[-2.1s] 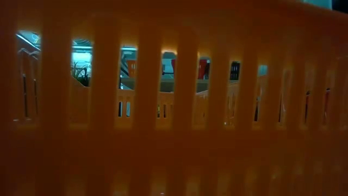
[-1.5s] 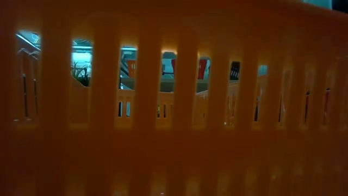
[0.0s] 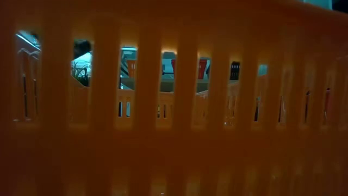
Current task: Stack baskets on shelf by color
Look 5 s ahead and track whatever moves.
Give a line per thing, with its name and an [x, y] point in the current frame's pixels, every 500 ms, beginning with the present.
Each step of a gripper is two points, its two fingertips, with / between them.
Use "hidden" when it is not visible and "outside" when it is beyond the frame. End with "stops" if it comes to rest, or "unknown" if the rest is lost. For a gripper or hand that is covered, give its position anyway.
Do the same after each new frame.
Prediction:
left gripper: [60, 68]/[75, 60] [69, 88]/[89, 83] [74, 101]/[98, 98] [65, 88]/[86, 84] [56, 76]/[74, 71] [54, 73]/[72, 68] outside outside outside outside outside
right gripper: outside outside outside outside outside outside outside [260, 74]/[283, 71] [219, 72]/[248, 74] [192, 93]/[215, 93] [193, 106]/[201, 106]

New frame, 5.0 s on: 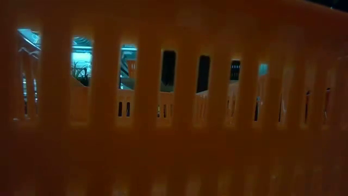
orange slotted plastic basket: [212, 115] [219, 108] hidden hidden hidden hidden [143, 56] [144, 58] [144, 59] [144, 62] [145, 67]
right gripper: [193, 106]/[201, 106] [198, 99]/[205, 99] outside outside outside outside [152, 52]/[157, 52] [152, 53]/[157, 53] [152, 53]/[158, 53] [150, 53]/[160, 53] outside

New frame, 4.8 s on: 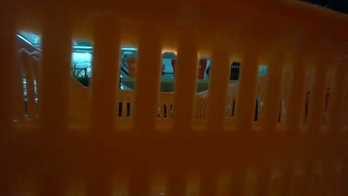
left gripper: outside [60, 73]/[78, 73] [83, 73]/[100, 73] [90, 95]/[109, 93] [133, 70]/[144, 65] [111, 95]/[125, 94] [109, 87]/[122, 83] [109, 87]/[122, 83] [109, 87]/[122, 83] [109, 87]/[121, 83] outside
right gripper: outside outside outside outside outside outside [261, 82]/[280, 82] [263, 93]/[281, 93] outside outside outside

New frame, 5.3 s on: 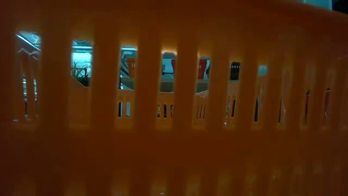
orange slotted plastic basket: [163, 109] [163, 109] [163, 109] [163, 109] [163, 109] [163, 109] [155, 95] [148, 118] [165, 118] stops
red slotted plastic basket: [345, 120] [345, 120] [345, 120] [345, 120] [345, 120] [345, 120] [343, 112] [289, 118] [253, 121] stops
left gripper: outside outside outside outside outside outside [150, 117]/[160, 117] [148, 117]/[159, 117] [151, 102]/[158, 102] [125, 65]/[130, 66] [100, 42]/[105, 43]
right gripper: outside outside outside outside [299, 33]/[315, 33] [303, 68]/[318, 68] [307, 109]/[321, 109] [258, 114]/[269, 114] [250, 117]/[260, 117] [243, 79]/[248, 81] [261, 108]/[280, 106]

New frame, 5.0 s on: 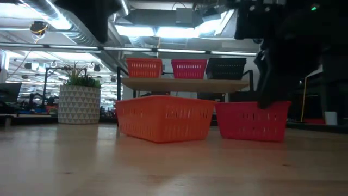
red slotted plastic basket: [253, 121] [256, 120] [231, 88] [207, 57] [192, 42] [191, 53] [191, 62] [190, 66] stops
left gripper: [100, 42]/[105, 43] [86, 25]/[91, 25] [78, 21]/[83, 21] [70, 17]/[75, 17] [66, 14]/[71, 15] [68, 15]/[73, 15] [69, 15]/[74, 14] outside outside outside outside
right gripper: [261, 108]/[280, 106] [270, 123]/[275, 117] [241, 90]/[246, 85] [212, 57]/[217, 53] [195, 42]/[200, 39] [196, 54]/[200, 51] [194, 46]/[204, 38] [223, 38]/[231, 31] [218, 43]/[225, 39] [202, 53]/[208, 51] [186, 62]/[192, 62]

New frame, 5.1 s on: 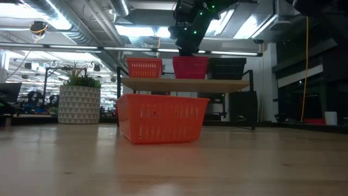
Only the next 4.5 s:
orange slotted plastic basket: [162, 118] [162, 118] [162, 118] [162, 118] [162, 118] [162, 118] [163, 85] [165, 44] [161, 5] [143, 23]
left gripper: outside outside outside [135, 46]/[185, 47] [120, 61]/[165, 76] [149, 99]/[166, 103] [157, 75]/[165, 77] [159, 36]/[165, 37] outside [135, 23]/[139, 24]
right gripper: [183, 64]/[189, 64] [182, 63]/[188, 63] [206, 45]/[212, 42] [259, 31]/[266, 27] outside outside outside outside outside outside

